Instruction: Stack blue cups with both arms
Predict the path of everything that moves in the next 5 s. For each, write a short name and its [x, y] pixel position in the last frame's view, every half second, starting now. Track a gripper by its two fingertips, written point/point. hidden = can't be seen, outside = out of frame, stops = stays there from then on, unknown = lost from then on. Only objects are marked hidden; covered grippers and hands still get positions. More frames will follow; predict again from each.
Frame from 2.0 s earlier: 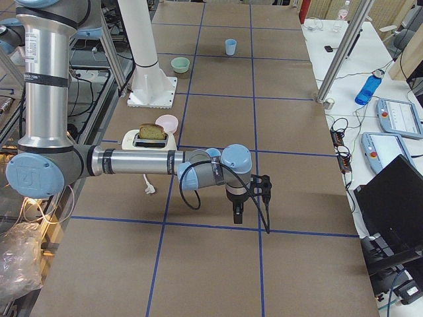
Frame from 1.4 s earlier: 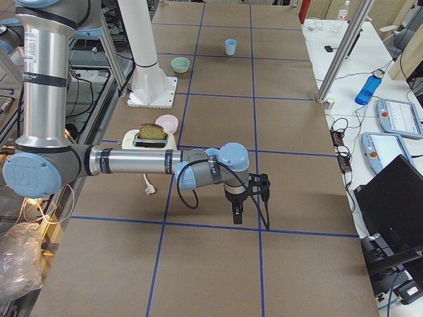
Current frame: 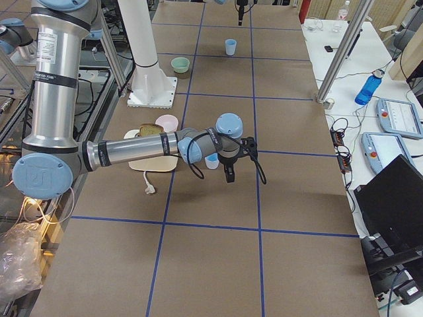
light blue cup: [231, 47] [231, 47] [231, 47] [230, 47] [229, 48] [229, 49] [235, 52] [238, 59] [237, 68] [237, 73] [237, 78]
robot's left gripper: [238, 21]/[238, 25] [234, 28]/[233, 32] [230, 33]/[229, 37] [227, 38]/[226, 42] [226, 41]/[225, 43] [227, 43]/[227, 43] [234, 46]/[234, 46] [236, 54]/[236, 54] [235, 65]/[235, 65] [235, 71]/[235, 71] [235, 71]/[235, 71]
robot's right gripper: [225, 161]/[229, 180] [220, 156]/[223, 173] [216, 149]/[219, 166] [216, 149]/[219, 165] [215, 148]/[219, 164] [217, 151]/[220, 165] [217, 152]/[220, 166] [216, 154]/[219, 167] [214, 155]/[217, 167] [212, 159]/[213, 165] [212, 161]/[213, 163]

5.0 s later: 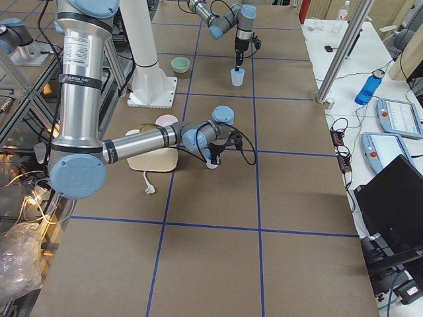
light blue cup: [237, 77] [236, 82] [236, 88] stops
light blue cup: [211, 158] [215, 152] [219, 146] [226, 132] [233, 115] [237, 99] [236, 87] [238, 81] [239, 77] [237, 77] [235, 78]
robot's left gripper: [235, 71]/[235, 71] [235, 74]/[235, 74] [233, 81]/[233, 81] [233, 83]/[233, 84] [235, 79]/[235, 83] [242, 62]/[242, 67] [246, 46]/[244, 52] [247, 39]/[244, 44] [249, 35]/[245, 40] stops
robot's right gripper: [212, 161]/[213, 164] [214, 160]/[214, 161] [219, 152]/[219, 153] [231, 134]/[231, 134] [237, 118]/[237, 119] [237, 101]/[237, 102] [237, 88]/[238, 89] [240, 83]/[240, 83] [239, 80]/[239, 80] [236, 80]/[236, 81] [235, 80]/[235, 81]

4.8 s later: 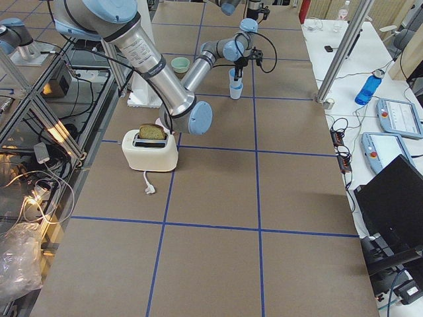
light blue cup: [235, 78] [235, 79] [235, 79] [235, 85] hidden hidden hidden hidden hidden [236, 88] [236, 88]
robot's left gripper: [249, 34]/[245, 40] [249, 34]/[245, 40] [249, 34]/[245, 40] [249, 34]/[245, 39] [250, 32]/[246, 38] [252, 27]/[249, 32] [257, 12]/[252, 18] outside outside outside outside
robot's right gripper: [235, 80]/[235, 81] [235, 81]/[235, 81] [235, 81]/[235, 82] [235, 80]/[235, 83] [239, 76]/[240, 87] [257, 88]/[258, 101] [269, 112]/[273, 126] [274, 137]/[275, 153] [268, 160]/[270, 178] [256, 182]/[254, 203] [248, 190]/[244, 212]

